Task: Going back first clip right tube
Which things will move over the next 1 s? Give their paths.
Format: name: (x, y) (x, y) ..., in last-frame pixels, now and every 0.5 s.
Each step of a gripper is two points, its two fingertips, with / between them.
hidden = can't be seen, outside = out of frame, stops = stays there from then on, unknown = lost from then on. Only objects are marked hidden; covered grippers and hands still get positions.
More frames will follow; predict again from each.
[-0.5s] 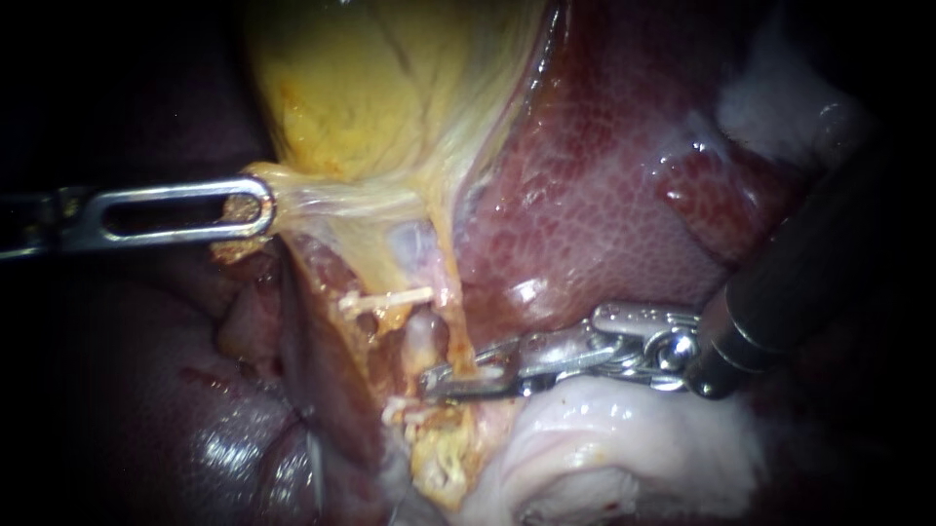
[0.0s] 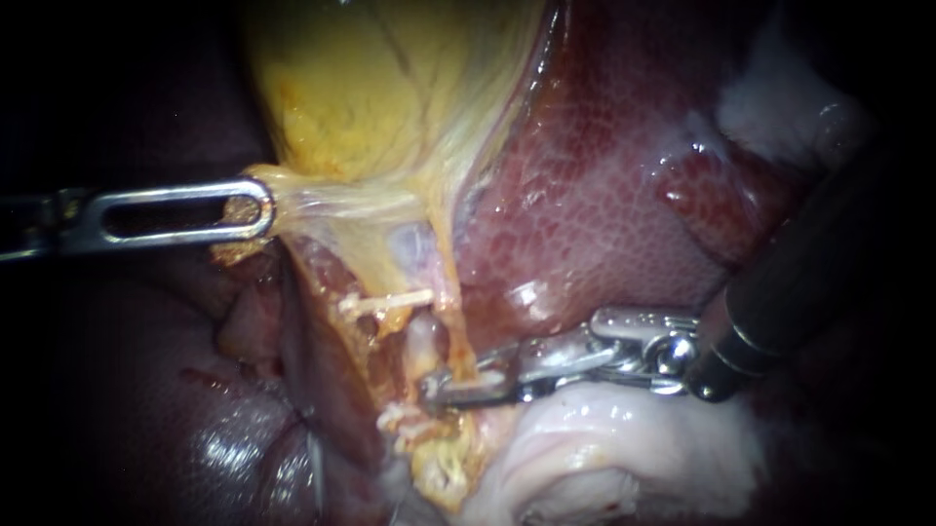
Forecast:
right gripper: (426, 402)/(423, 384) (456, 409)/(462, 335) (534, 364)/(525, 283)

